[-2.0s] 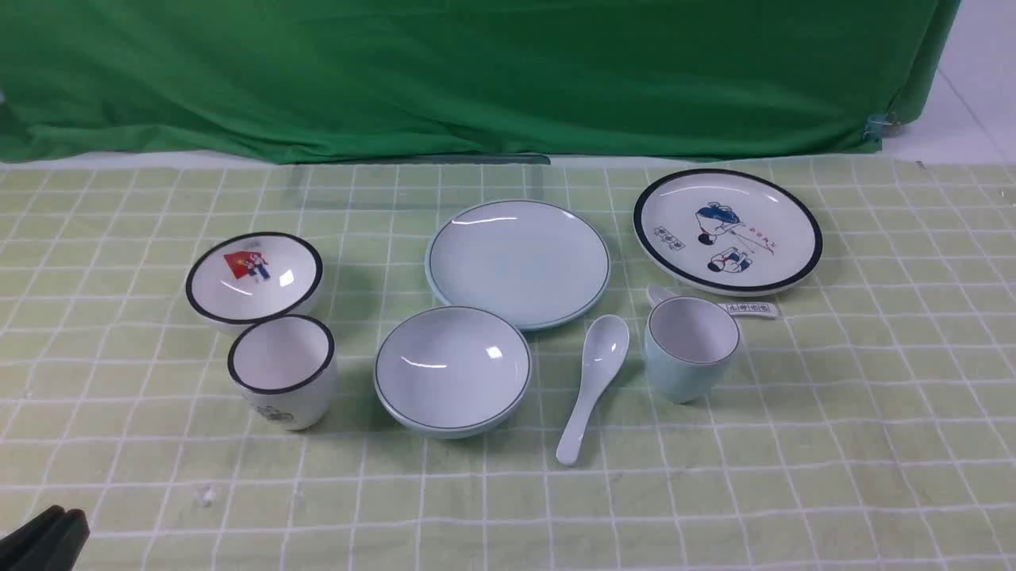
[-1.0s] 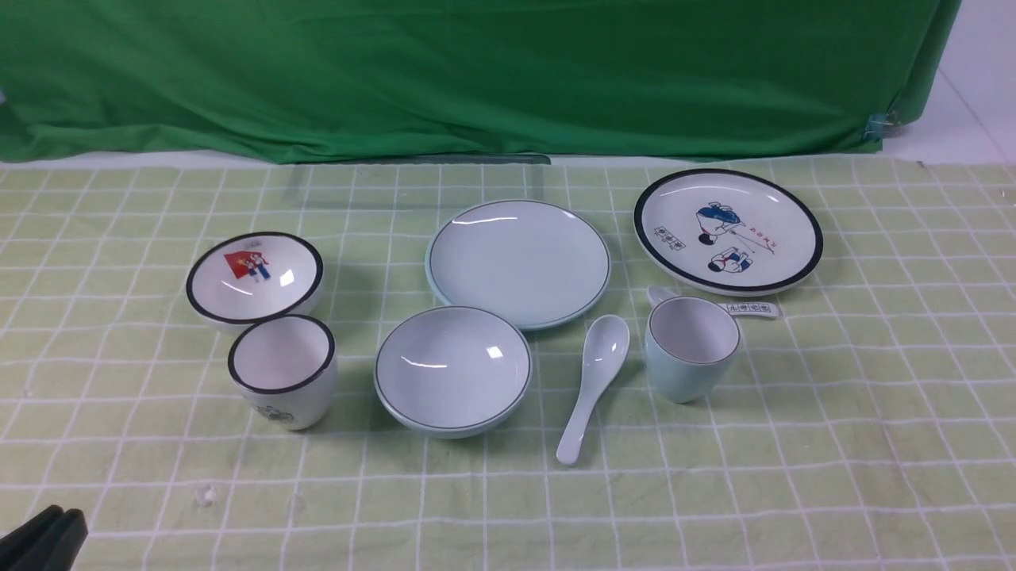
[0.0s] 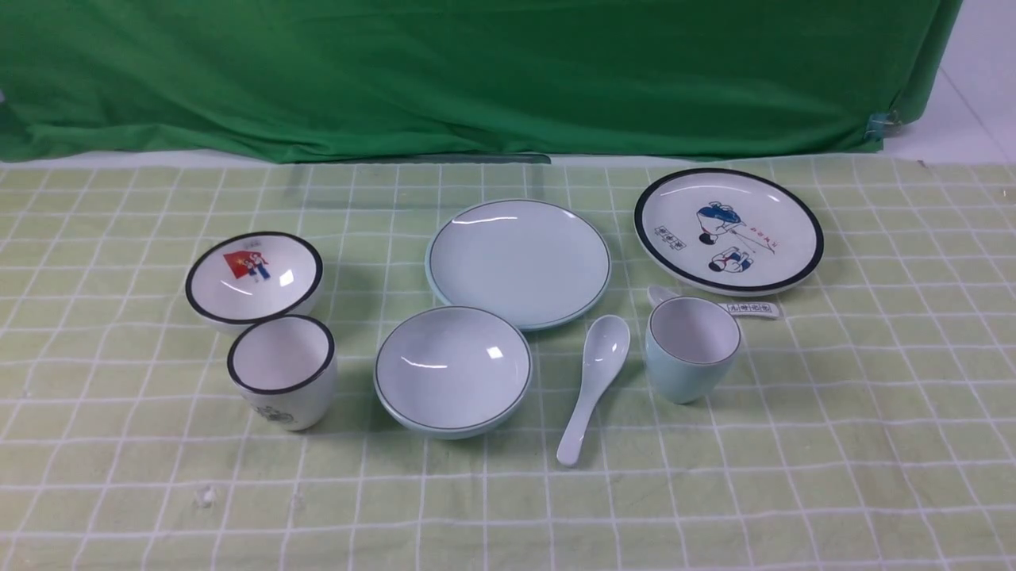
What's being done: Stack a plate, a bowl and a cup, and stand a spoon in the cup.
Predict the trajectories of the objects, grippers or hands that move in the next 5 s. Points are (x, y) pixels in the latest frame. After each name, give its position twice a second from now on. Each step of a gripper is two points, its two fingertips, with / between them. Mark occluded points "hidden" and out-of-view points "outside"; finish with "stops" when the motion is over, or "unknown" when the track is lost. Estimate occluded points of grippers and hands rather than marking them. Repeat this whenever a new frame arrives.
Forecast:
pale blue bowl: (454, 371) (454, 371) (454, 371) (476, 340) (514, 288) (551, 236) (541, 244) (536, 249) stops
pale blue cup: (692, 349) (692, 349) (692, 349) (692, 349) (692, 349) (692, 349) (692, 349) (694, 350) (707, 347) (615, 217) (550, 220)
robot's left gripper: outside outside (290, 249)/(290, 249) (402, 279)/(438, 296) (438, 337)/(443, 340) (508, 211)/(508, 211) (483, 226)/(496, 230) (399, 33)/(435, 49) (158, 103)/(159, 104) (199, 446)/(199, 446) (227, 431)/(227, 431)
robot's right gripper: outside outside (923, 415)/(925, 414) (791, 482)/(792, 480) (781, 473)/(784, 468) (767, 455)/(772, 449) (738, 431)/(761, 408) (731, 316)/(784, 294) (723, 343)/(731, 338) (622, 188)/(630, 183) (575, 217)/(585, 213)

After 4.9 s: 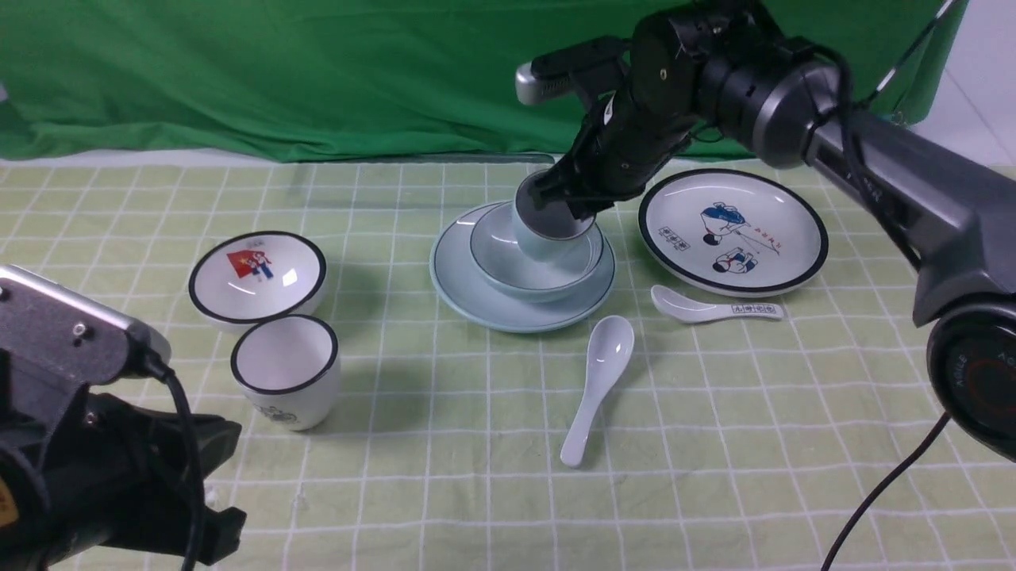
robot's left gripper: (225, 435)/(225, 435) (227, 430)/(228, 431) (219, 439)/(222, 441) (193, 397)/(199, 400) (192, 395)/(200, 399) (191, 395)/(201, 399) (191, 392)/(202, 396) (195, 394)/(206, 398) (197, 394)/(210, 400) stops
robot's right gripper: (576, 202)/(584, 198) (557, 219)/(584, 208) (564, 234)/(594, 197) (592, 429)/(583, 379) (575, 423)/(572, 410) (585, 436)/(562, 397) (581, 435)/(559, 399) (577, 421)/(555, 391) (587, 413)/(578, 402) (590, 421)/(558, 379) (573, 431)/(568, 422)

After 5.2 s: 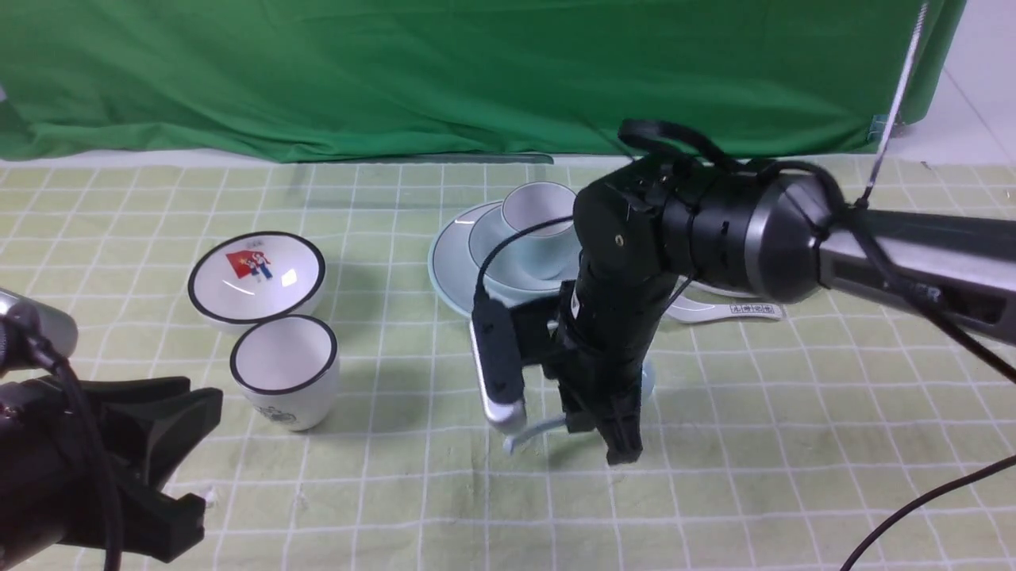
plain ceramic spoon: (587, 406) (537, 265) (505, 170) (519, 195) stops
robot's left gripper: (195, 396)/(213, 404) (194, 384)/(214, 392) (193, 384)/(215, 392) (193, 379)/(215, 388) (192, 377)/(216, 387) (191, 377)/(217, 387) (190, 376)/(217, 387) (189, 376)/(218, 388) (189, 376)/(219, 388) (178, 375)/(210, 388) outside/(32, 450)
robot's right gripper: (575, 426)/(573, 417) (475, 146)/(483, 142) (490, 158)/(511, 150) outside outside outside outside outside outside stops

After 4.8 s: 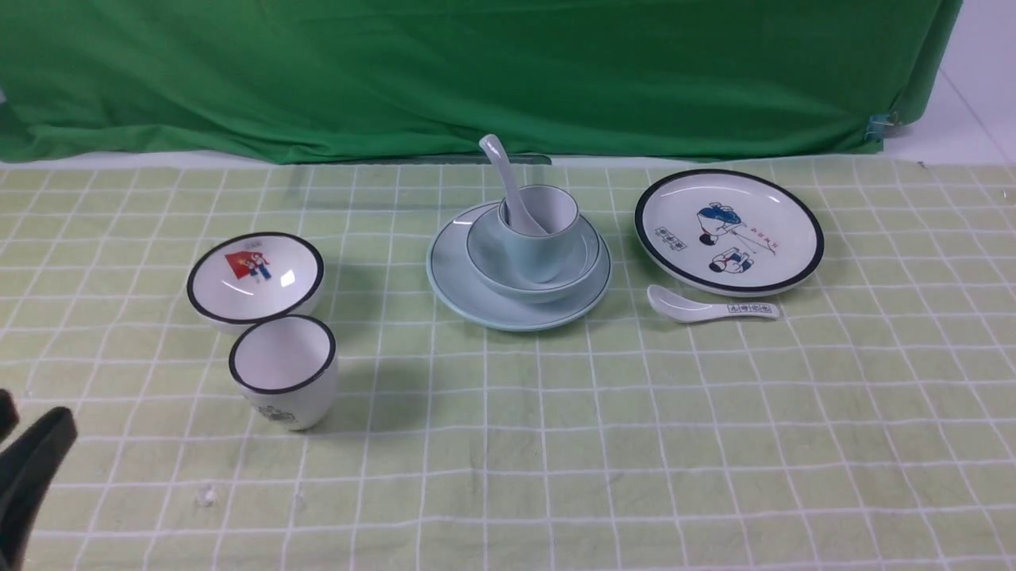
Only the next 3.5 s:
robot's left gripper: (32, 403)/(73, 416) (30, 524)/(68, 526) (49, 526)/(85, 530) (61, 527)/(97, 532) (83, 529)/(83, 529) stops

